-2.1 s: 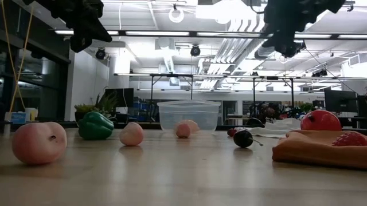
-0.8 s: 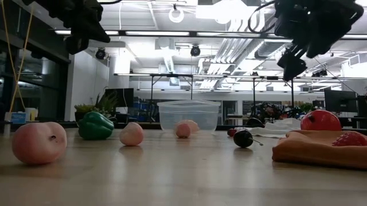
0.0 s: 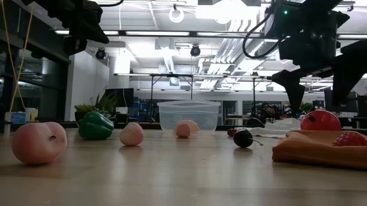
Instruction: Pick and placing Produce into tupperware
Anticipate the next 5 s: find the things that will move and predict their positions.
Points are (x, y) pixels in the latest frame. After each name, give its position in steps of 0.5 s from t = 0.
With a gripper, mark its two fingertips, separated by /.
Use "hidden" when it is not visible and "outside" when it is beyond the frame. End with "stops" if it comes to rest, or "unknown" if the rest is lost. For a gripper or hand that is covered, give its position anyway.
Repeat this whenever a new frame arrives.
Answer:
red pomegranate: (321, 126) (321, 126) (321, 126) (321, 126) (321, 126) (321, 126) (321, 126) (321, 126) (321, 126) (321, 126) (310, 119)
robot's right gripper: (335, 107)/(297, 112) (346, 117)/(303, 119) (347, 118)/(303, 120) (341, 127)/(299, 128) (344, 136)/(303, 137) (343, 136)/(305, 137) (342, 136)/(307, 137) (340, 132)/(305, 133) (341, 132)/(307, 134) (338, 132)/(308, 133) (325, 124)/(298, 126)

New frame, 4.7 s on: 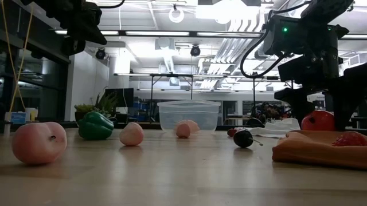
red pomegranate: (321, 126) (303, 114) (281, 97) (247, 69) (222, 51) (203, 60) (191, 69) (185, 81) (186, 86) (186, 94) (186, 97)
robot's right gripper: (338, 132)/(308, 133) (313, 117)/(288, 118) (291, 104)/(271, 103) (248, 72)/(238, 72) (223, 53)/(217, 54) (200, 63)/(199, 62) (188, 72)/(191, 73) (177, 82)/(184, 85) (179, 85)/(186, 89) (180, 95)/(188, 99) (180, 98)/(188, 102)

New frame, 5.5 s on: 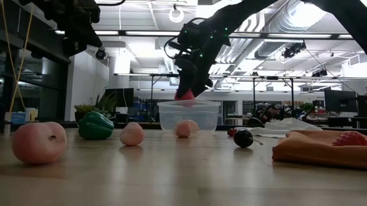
red pomegranate: (185, 98) (183, 106) (182, 120) (179, 120) stops
robot's right gripper: (179, 98)/(187, 102) (177, 97)/(186, 101) (177, 97)/(186, 101) (174, 78)/(182, 86) (194, 60)/(196, 68) (219, 60)/(217, 67) (227, 35)/(225, 41) (238, 22)/(236, 29) (253, 32)/(252, 39) (299, 43)/(294, 54) (285, 41)/(281, 53)

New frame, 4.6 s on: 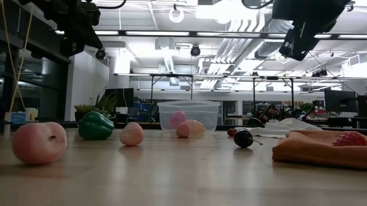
robot's left gripper: (101, 48)/(101, 48) (101, 48)/(101, 48) (97, 50)/(97, 50) (94, 52)/(94, 52) stops
robot's right gripper: (303, 42)/(296, 53) (274, 50)/(274, 61) (249, 43)/(255, 56) (273, 54)/(280, 62) (306, 54)/(317, 61) (333, 66)/(345, 72) (338, 97)/(351, 101) (340, 119)/(355, 121) (347, 139)/(362, 139) (342, 147)/(359, 146) (344, 147)/(358, 146)

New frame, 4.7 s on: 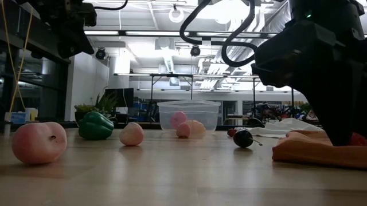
red strawberry: (350, 142) (350, 142) (350, 142) (350, 142) (351, 143) (352, 140) (320, 123) (281, 107) (258, 97) (237, 82) (219, 75)
robot's right gripper: (344, 147)/(361, 147) (345, 147)/(360, 146) (347, 147)/(362, 146) (349, 147)/(361, 146) (350, 147)/(359, 146) (359, 146)/outside (315, 123)/(324, 123) (277, 107)/(285, 108) (254, 96)/(262, 98) (235, 82)/(242, 84) (215, 74)/(220, 77)

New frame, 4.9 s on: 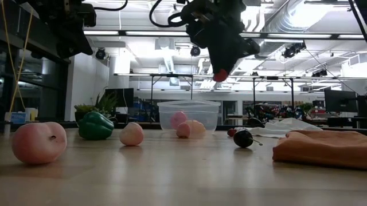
red strawberry: (220, 75) (215, 74) (209, 74) (205, 73) (201, 73) (197, 72) (191, 70) (189, 84) (189, 96) (188, 102) (188, 106)
robot's left gripper: (91, 54)/(91, 54) (91, 55)/(91, 55) (92, 55)/(92, 55) (92, 56)/(92, 56) (92, 57)/(92, 56) (103, 51)/(103, 51) (113, 42)/(113, 42) stops
robot's right gripper: (219, 75)/(225, 78) (203, 69)/(208, 72) (203, 72)/(207, 74) (202, 73)/(205, 75) (201, 72)/(203, 74) (198, 71)/(199, 73) (191, 69)/(191, 70) (188, 84)/(190, 86) (189, 97)/(190, 98) (189, 106)/(191, 107) (188, 108)/(190, 109)

